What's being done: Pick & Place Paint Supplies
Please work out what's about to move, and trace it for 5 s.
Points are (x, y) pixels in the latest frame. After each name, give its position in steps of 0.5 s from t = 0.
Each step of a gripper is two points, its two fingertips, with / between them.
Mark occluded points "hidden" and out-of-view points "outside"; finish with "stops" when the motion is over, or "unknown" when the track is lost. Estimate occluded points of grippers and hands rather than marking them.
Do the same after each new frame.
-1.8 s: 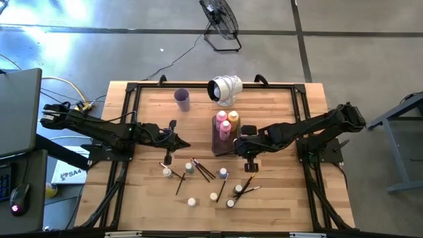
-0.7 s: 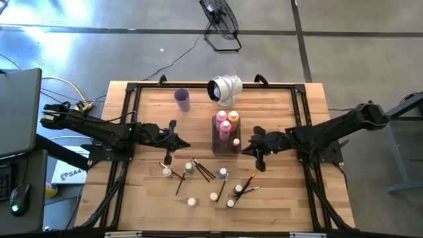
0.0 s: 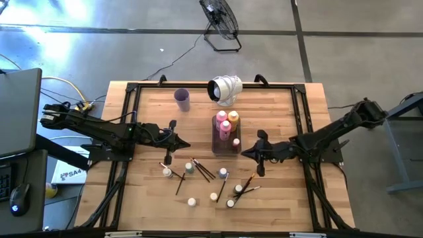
robot's right gripper: (241, 154)/(241, 154) (242, 157)/(242, 157) (241, 156)/(241, 156) (237, 154)/(237, 154) (236, 151)/(236, 151) (237, 149)/(237, 149) stops

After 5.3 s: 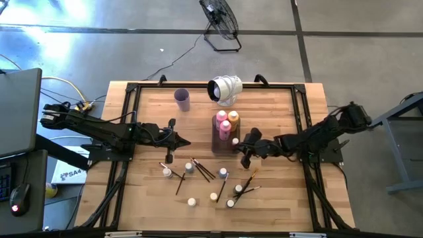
robot's right gripper: (234, 146)/(234, 146) (234, 144)/(234, 144) (235, 141)/(235, 141) (235, 137)/(235, 137) (233, 137)/(233, 137) (235, 144)/(235, 144) (238, 148)/(238, 148) (245, 166)/(245, 166) (248, 174)/(248, 174) stops

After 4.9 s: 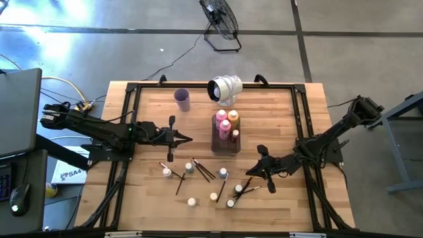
small black paint bottle with white cap: (238, 190) (238, 190) (238, 190) (238, 190) (238, 190) (238, 190) (238, 190) (238, 190) (238, 190) (238, 190) (238, 179)
robot's right gripper: (246, 174)/(246, 174) (246, 174)/(246, 174) (245, 172)/(245, 172) (246, 176)/(244, 168) (244, 183)/(241, 172) (243, 191)/(240, 180) (243, 191)/(239, 180) (239, 195)/(236, 184) (237, 195)/(234, 185) (236, 193)/(234, 187) (236, 191)/(235, 186)

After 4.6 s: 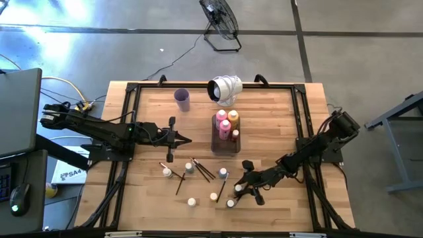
small black paint bottle with white cap: (238, 190) (238, 177) (239, 164) (235, 147) (233, 144) (235, 143) (236, 143) (234, 143) stops
robot's right gripper: (236, 193)/(234, 187) (236, 188)/(235, 183) (237, 168)/(236, 162) (232, 148)/(233, 143) (229, 143)/(230, 138) (232, 142)/(234, 138) (233, 143)/(234, 138) (231, 144)/(232, 139) (230, 146)/(232, 140) (231, 150)/(232, 142) (233, 147)/(234, 138)

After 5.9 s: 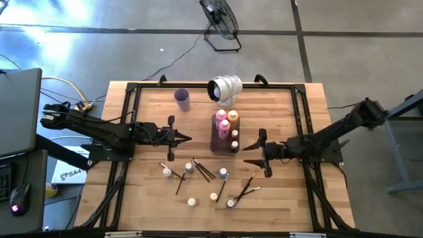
robot's left gripper: (192, 139)/(192, 139) (192, 139)/(192, 139) (192, 139)/(192, 139) (192, 139)/(192, 139) (192, 139)/(192, 139) (192, 139)/(192, 139) (192, 139)/(192, 139) (192, 139)/(192, 139) (192, 139)/(192, 139) (182, 163)/(182, 163) (166, 167)/(166, 167)
robot's right gripper: (243, 161)/(242, 151) (246, 167)/(244, 160) (246, 167)/(245, 161) (246, 166)/(245, 161) (242, 170)/(241, 165) (241, 170)/(240, 166) (241, 169)/(240, 166) (241, 169)/(240, 166) (241, 169)/(240, 166) (242, 167)/(242, 164) (242, 164)/(241, 161)

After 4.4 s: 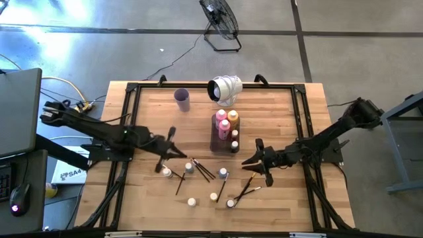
robot's left gripper: (187, 158)/(187, 158) (166, 165)/(166, 165) (162, 182)/(162, 182) (164, 182)/(161, 186) (165, 172)/(159, 182) (168, 165)/(164, 176) (170, 168)/(166, 178) stops
robot's right gripper: (242, 167)/(242, 164) (241, 163)/(241, 160) (242, 164)/(241, 161) (242, 164)/(241, 161) (241, 157)/(241, 155) stops

